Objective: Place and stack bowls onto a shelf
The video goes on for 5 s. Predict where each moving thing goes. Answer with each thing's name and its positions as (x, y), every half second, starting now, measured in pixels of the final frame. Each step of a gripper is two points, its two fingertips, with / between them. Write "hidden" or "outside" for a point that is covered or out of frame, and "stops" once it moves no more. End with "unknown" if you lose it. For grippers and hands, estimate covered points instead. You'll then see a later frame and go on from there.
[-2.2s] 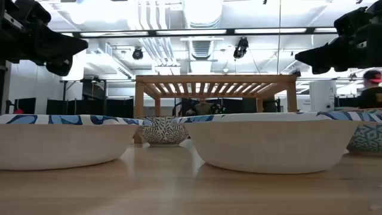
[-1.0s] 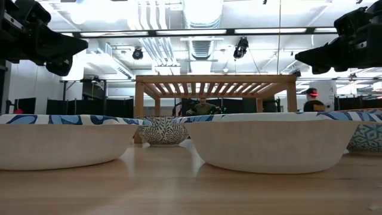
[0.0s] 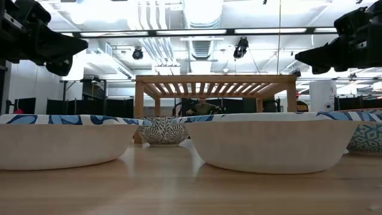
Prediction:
robot's left gripper: (86, 46)/(86, 46) (86, 46)/(86, 46) (86, 46)/(86, 46) (86, 46)/(86, 46) (82, 6)/(82, 6) (91, 26)/(91, 26) (112, 19)/(112, 19) (50, 68)/(50, 68) outside outside outside
robot's right gripper: (298, 66)/(296, 67) (298, 66)/(296, 67) (294, 62)/(293, 64) (283, 48)/(283, 49) (258, 51)/(259, 52) (245, 45)/(245, 46) stops

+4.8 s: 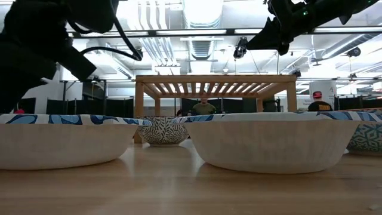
white paper bowl: hidden hidden hidden (42, 91) (124, 30) (158, 20) (167, 51) (170, 66) (170, 69) stops
robot's left gripper: outside outside outside (34, 77)/(34, 77) outside outside (157, 52)/(157, 52) (161, 59)/(161, 60) (163, 57)/(162, 62) (161, 45)/(160, 47) (157, 10)/outside

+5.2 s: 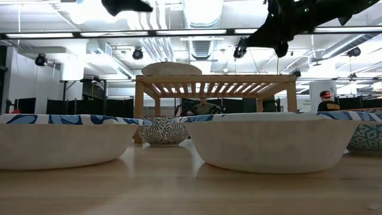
white paper bowl: (172, 72) (172, 72) (173, 72) (176, 72) (180, 72) stops
robot's left gripper: (151, 12)/(151, 1) (124, 50)/(129, 53) (136, 75)/(136, 75) (145, 77)/(145, 77) (135, 39)/(135, 39) (123, 19)/(123, 19) (120, 6)/(120, 6) (121, 9)/(121, 9) (122, 9)/(122, 9) outside outside
robot's right gripper: (245, 40)/(246, 41) (241, 24)/(241, 25) (235, 48)/(236, 49) (234, 47)/(235, 48) (230, 42)/(231, 43) (261, 54)/(262, 55) (265, 79)/(267, 81) (260, 105)/(268, 107) (240, 107)/(249, 108) (244, 113)/(255, 113) (242, 124)/(253, 124)

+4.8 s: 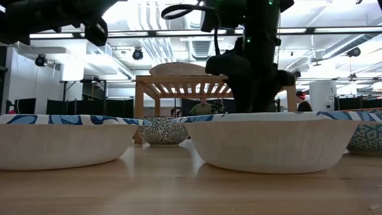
red patterned bowl: hidden hidden hidden (247, 85) (222, 34) (237, 32) (242, 55) (242, 64) (241, 70) (236, 71) (233, 71)
robot's right gripper: (244, 120)/(255, 120) (242, 125)/(250, 125) (243, 121)/(243, 121) (236, 81)/(236, 81) (213, 14)/(214, 14) (227, 30)/(227, 30) (236, 55)/(236, 55) (237, 68)/(237, 68) (234, 68)/(234, 68) (228, 67)/(228, 67) (228, 67)/(228, 67)

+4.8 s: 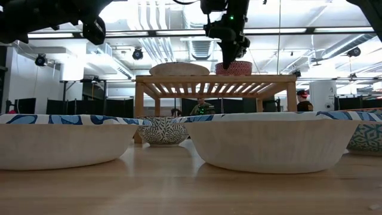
black and white patterned bowl: (164, 131) (164, 131) (164, 131) (164, 131) (164, 131) (164, 131) (164, 131) (164, 131) (164, 131) (158, 127) (176, 75)
robot's left gripper: outside outside outside outside (116, 17)/(116, 17) (125, 36)/(125, 36) (134, 78)/(134, 78) (150, 98)/(147, 98) (154, 120)/(150, 124) (152, 127)/(151, 127) (168, 73)/(168, 73)
robot's right gripper: (228, 67)/(228, 67) (226, 67)/(226, 67) (225, 66)/(228, 66) (223, 41)/(226, 42) outside/(220, 1) outside outside outside outside outside outside

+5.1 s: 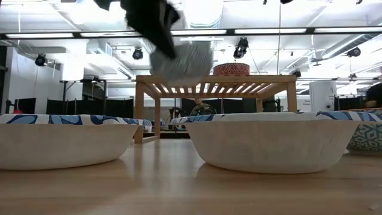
black and white patterned bowl: (181, 63) (202, 33) (217, 15) (225, 24) (229, 47) (229, 56) (229, 58) (229, 58) (229, 61) stops
robot's left gripper: (174, 54)/(174, 54) (206, 2)/(206, 2) (219, 9)/(219, 9) (231, 14)/(231, 14) (228, 43)/(228, 43) (230, 54)/(230, 54) (230, 55)/(230, 55) (230, 55)/(230, 55) (230, 54)/(230, 55) (227, 44)/(228, 45) (207, 25)/(207, 21)
robot's right gripper: outside outside outside outside outside outside outside outside outside outside (274, 10)/(273, 12)

